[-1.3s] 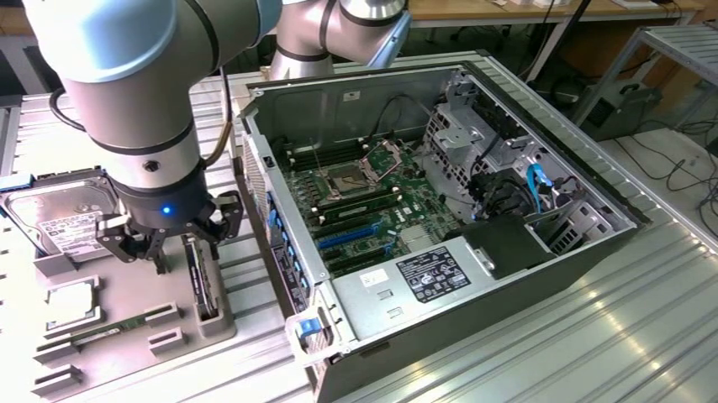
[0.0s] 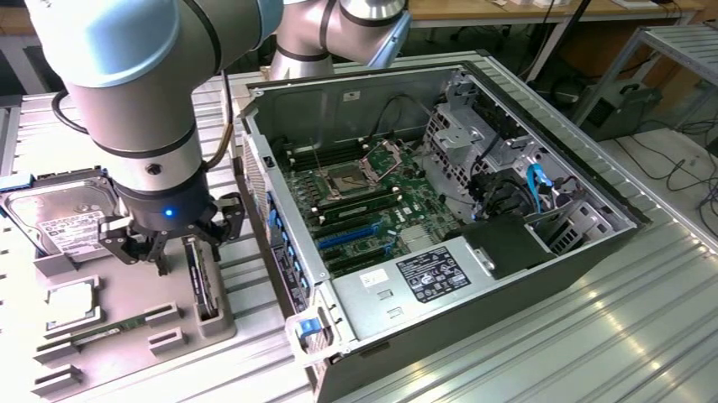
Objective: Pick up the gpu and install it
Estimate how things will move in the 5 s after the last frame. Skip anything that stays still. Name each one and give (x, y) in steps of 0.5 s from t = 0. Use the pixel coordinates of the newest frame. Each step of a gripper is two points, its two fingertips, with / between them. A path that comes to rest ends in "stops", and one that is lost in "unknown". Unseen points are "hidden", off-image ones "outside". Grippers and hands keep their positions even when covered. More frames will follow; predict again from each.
gripper: (215, 257)/(167, 269) (216, 259)/(168, 271) (216, 260)/(168, 272) (216, 260)/(169, 272) (217, 262)/(170, 274) (216, 264)/(174, 275) (214, 267)/(180, 276) (215, 268)/(181, 278) (206, 272)/(191, 276) stops

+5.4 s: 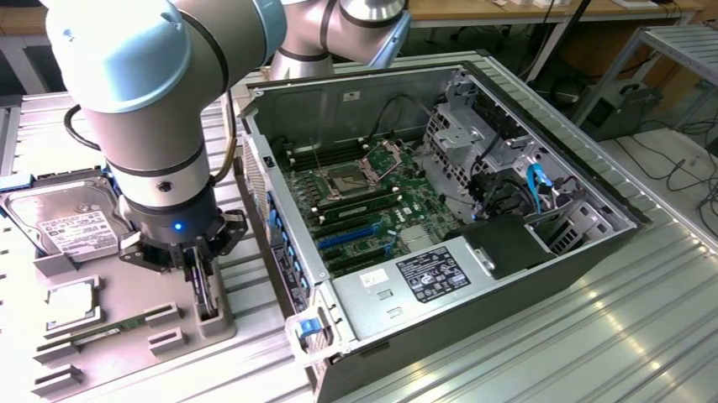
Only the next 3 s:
slim graphics card: (200, 280) (198, 277) (197, 273) (194, 268) (192, 264) (189, 259) (187, 254)
gripper: (206, 271)/(191, 275) (205, 268)/(190, 272) (203, 264)/(188, 268) (202, 259)/(186, 263) (200, 255)/(184, 259) (199, 250)/(183, 254) (197, 244)/(180, 248)

